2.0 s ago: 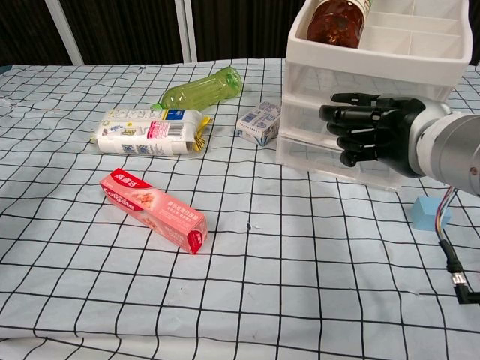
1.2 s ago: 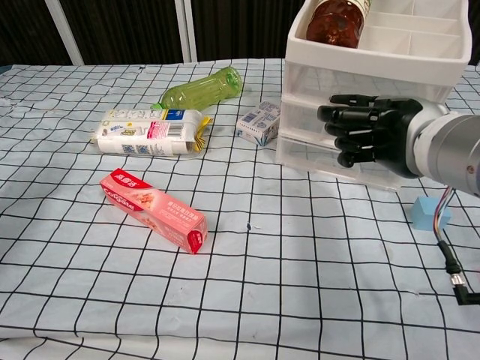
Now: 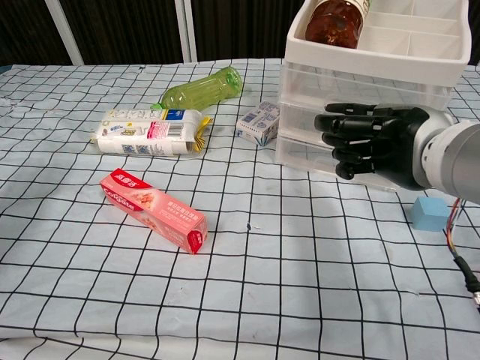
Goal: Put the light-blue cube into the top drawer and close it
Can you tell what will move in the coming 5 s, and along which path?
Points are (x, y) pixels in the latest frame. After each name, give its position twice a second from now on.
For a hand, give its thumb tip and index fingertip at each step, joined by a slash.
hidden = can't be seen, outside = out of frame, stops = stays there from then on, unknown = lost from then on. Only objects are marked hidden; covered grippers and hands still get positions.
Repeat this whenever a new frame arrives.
clear plastic drawer: (365, 84) (361, 97) (356, 103) stops
black five-fingered robot hand: (326, 108)/(317, 121) (319, 119)/(313, 138) (316, 117)/(305, 142) (328, 132)/(325, 163) (359, 194)/(376, 256) (408, 184)/(430, 248) (434, 194)/(454, 244) (433, 185)/(449, 230) (431, 184)/(445, 227) (429, 196)/(439, 229) (426, 199)/(430, 228)

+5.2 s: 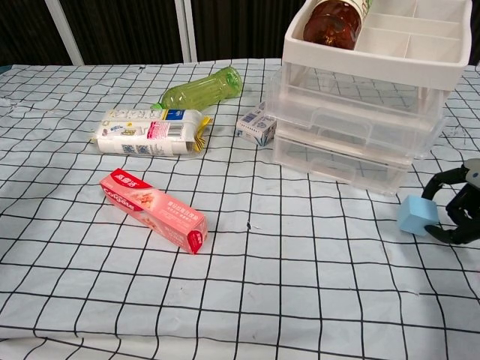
light-blue cube: (419, 215) (445, 205) (459, 141) (447, 77) (425, 70) (414, 76) (399, 103) (393, 121) hidden hidden hidden
black five-fingered robot hand: (425, 200)/(427, 228) (453, 185)/(460, 221) (473, 117)/(477, 160) (465, 56)/(461, 96) (438, 52)/(433, 86) (426, 55)/(424, 89) (414, 49)/(419, 84) (439, 88)/(415, 106) (412, 139)/(374, 143) (354, 164)/(321, 166) (322, 163)/(293, 165)

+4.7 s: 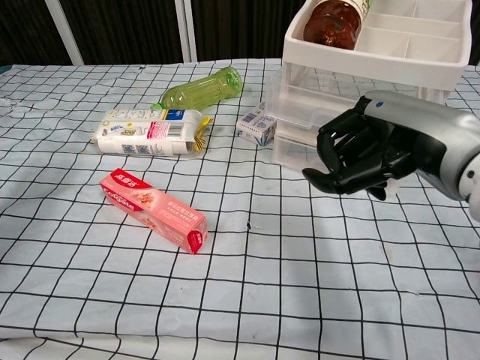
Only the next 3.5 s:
clear plastic drawer: (357, 103) (357, 103) (361, 94) (365, 80) (370, 76) stops
black five-fingered robot hand: (335, 170)/(304, 172) (313, 158)/(285, 160) (317, 134)/(294, 137) (334, 121)/(315, 124) (340, 118)/(322, 121) (343, 119)/(325, 122) (374, 145)/(352, 148) outside

